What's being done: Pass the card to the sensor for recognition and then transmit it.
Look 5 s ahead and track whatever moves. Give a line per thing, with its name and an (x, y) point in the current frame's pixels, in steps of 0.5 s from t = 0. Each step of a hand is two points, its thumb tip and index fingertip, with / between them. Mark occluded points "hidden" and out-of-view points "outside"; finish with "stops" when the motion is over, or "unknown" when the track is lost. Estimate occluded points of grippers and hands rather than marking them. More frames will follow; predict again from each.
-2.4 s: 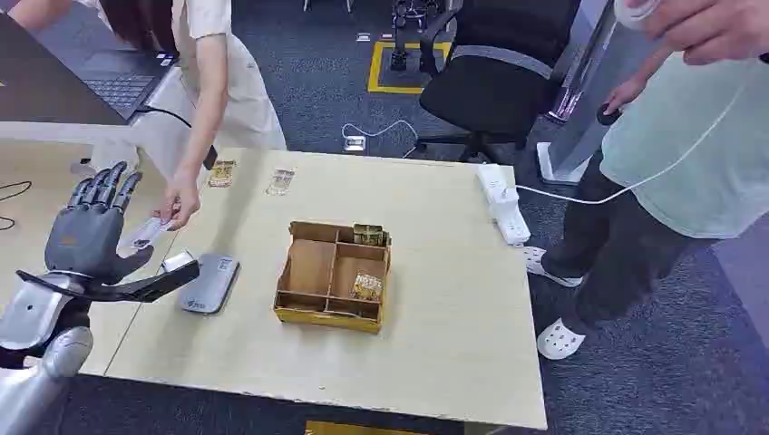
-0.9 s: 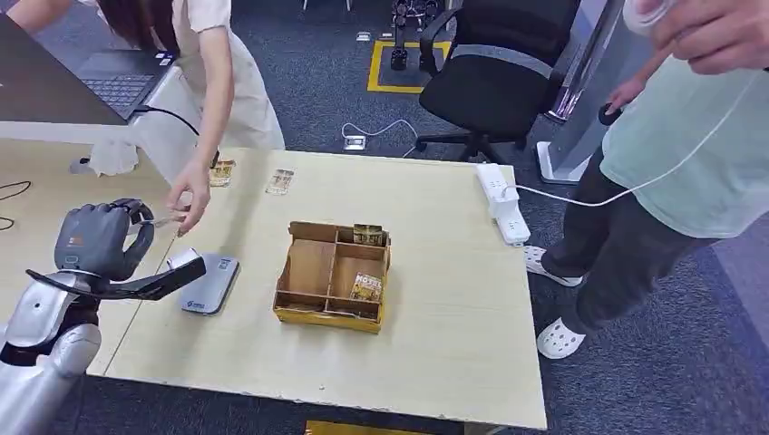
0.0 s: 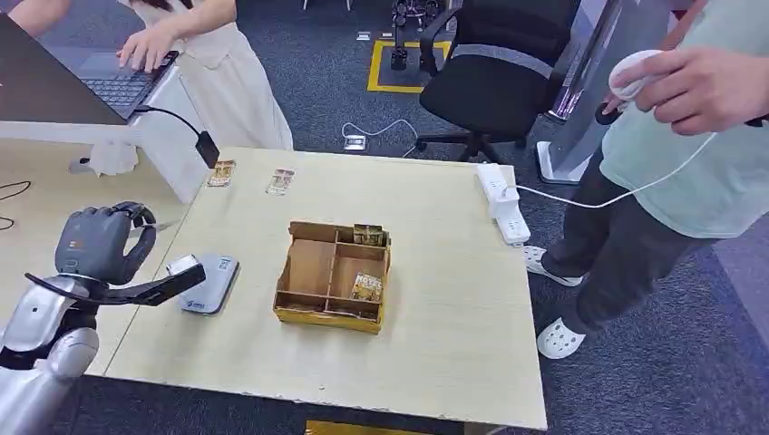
white card: (149, 226) (161, 247) (173, 267) (186, 283) (190, 287) (195, 282) (201, 281) (204, 282) (206, 284) (208, 285) (206, 274)
white handheld controller: (637, 76) (613, 89) (590, 103) (563, 115) (549, 125) (533, 132) (533, 151) (536, 164) (534, 155) (547, 61) hidden
robot hand: (151, 230)/(153, 220) (162, 250)/(164, 240) (173, 270)/(174, 260) (187, 286)/(187, 275) (192, 288)/(192, 279) (197, 285)/(197, 275) (205, 284)/(205, 275) (212, 287)/(212, 277) (217, 291)/(217, 281) (219, 292)/(219, 282) (216, 280)/(216, 270)
left person's hand: (120, 55)/(121, 67) (118, 60)/(124, 74) (116, 65)/(127, 81) (113, 68)/(124, 84) (112, 66)/(124, 84) (111, 65)/(124, 84) (111, 65)/(124, 84) (112, 65)/(124, 84) (114, 68)/(127, 85) (133, 57)/(141, 69) (173, 71)/(183, 79)
right person's hand with watch: (630, 62)/(612, 82) (608, 77)/(590, 95) (587, 91)/(568, 109) (561, 103)/(541, 121) (548, 112)/(529, 131) (533, 120)/(514, 139) (533, 139)/(514, 159) (535, 151)/(517, 174) (533, 143)/(515, 163) (547, 56)/(533, 70) outside

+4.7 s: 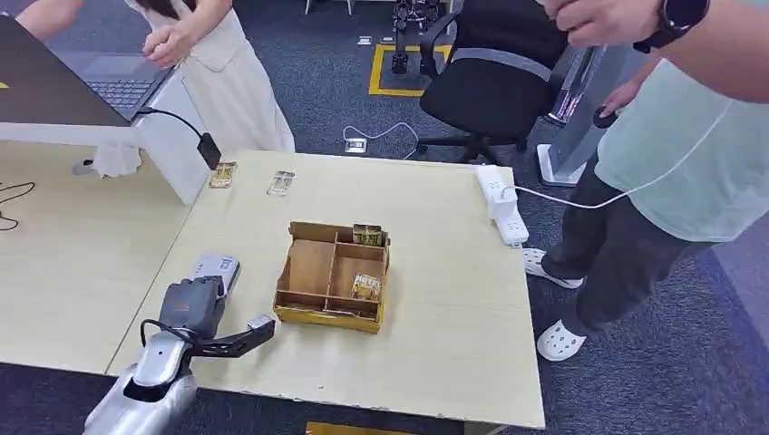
white card: (208, 285) (205, 267) (201, 250) (184, 192) (185, 171) (172, 133) (149, 75) (136, 73) stops
white handheld controller: (556, 2) hidden hidden hidden hidden hidden hidden hidden hidden (670, 18) (638, 46)
robot hand: (219, 292)/(219, 282) (215, 272)/(215, 262) (211, 252)/(211, 242) (195, 191)/(194, 182) (190, 174)/(188, 165) (192, 182)/(187, 147) (195, 202)/(185, 122) (213, 245)/(230, 163) (237, 286)/(272, 213) (262, 321)/(307, 257) (290, 338)/(331, 278)
left person's hand: (144, 49)/(149, 58) (193, 85)/(206, 93) (241, 120)/(263, 128) (242, 100)/(253, 117) (205, 149)/(208, 165) (181, 127)/(183, 139) (153, 70)/(160, 78) (143, 66)/(150, 76) (130, 62)/(135, 78) (119, 58)/(121, 77) (119, 58)/(122, 78)
right person's hand with watch: (558, 1)/(547, 12) outside outside outside outside outside outside outside outside (667, 6)/(654, 13) (635, 30)/(619, 43)

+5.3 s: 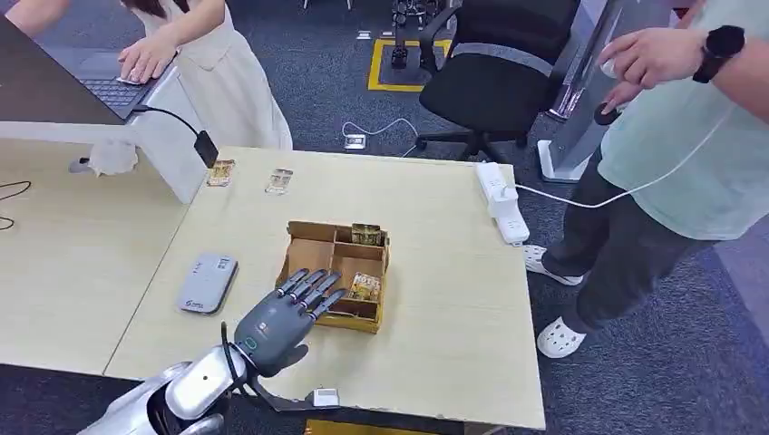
white handheld controller: (619, 62) (607, 70) (600, 75) (606, 65) (613, 55) (625, 43) (639, 32) (645, 29) (646, 30) stops
robot hand: (306, 348)/(345, 291) (314, 354)/(348, 296) (299, 350)/(327, 288) (290, 341)/(312, 277) (280, 332)/(297, 265) (279, 330)/(294, 262) (280, 332)/(295, 263) (284, 338)/(302, 269) (289, 346)/(312, 278) (287, 345)/(312, 278) (288, 341)/(308, 283)
right person's hand with watch: (616, 44)/(598, 61) (604, 55)/(586, 75) (598, 61)/(580, 81) (604, 51)/(586, 70) (610, 41)/(592, 60) (622, 30)/(604, 49) (636, 21)/(618, 40) (641, 19)/(623, 38) (643, 20)/(625, 40) (647, 21)/(630, 42) (651, 22)/(634, 44)

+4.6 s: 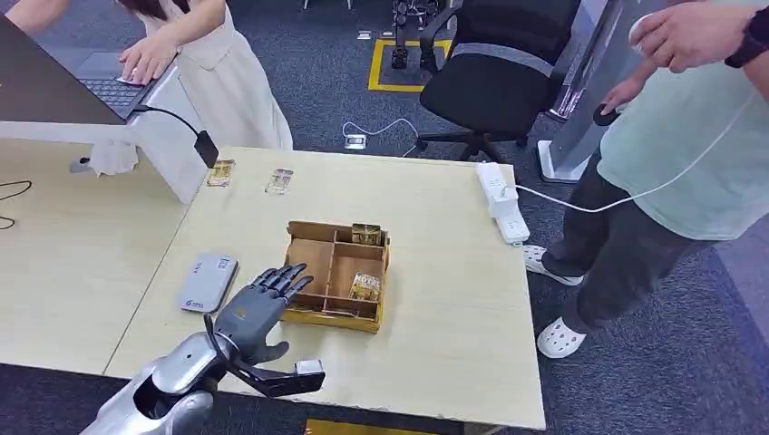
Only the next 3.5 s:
gold printed card: (299, 308) (297, 310) (291, 313) (287, 315) (264, 287) (206, 217) (182, 194) (165, 145)
white handheld controller: (649, 32) (651, 33) (657, 27) (662, 16) hidden hidden hidden hidden
robot hand: (287, 345)/(312, 278) (288, 336)/(305, 289) (290, 322)/(296, 307) (290, 320)/(296, 309) (266, 290)/(271, 279) (205, 217)/(208, 206) (179, 194)/(182, 183) (163, 147)/(163, 133)
left person's hand: (120, 60)/(124, 78) (120, 60)/(124, 78) (120, 60)/(124, 78) (120, 60)/(124, 78) (120, 59)/(123, 77) (119, 56)/(123, 73) (183, 83)/(203, 109) (175, 122)/(175, 149)
right person's hand with watch: (648, 22)/(631, 42) (651, 23)/(635, 44) (657, 16)/(641, 37) (661, 5)/(646, 24) outside outside outside outside

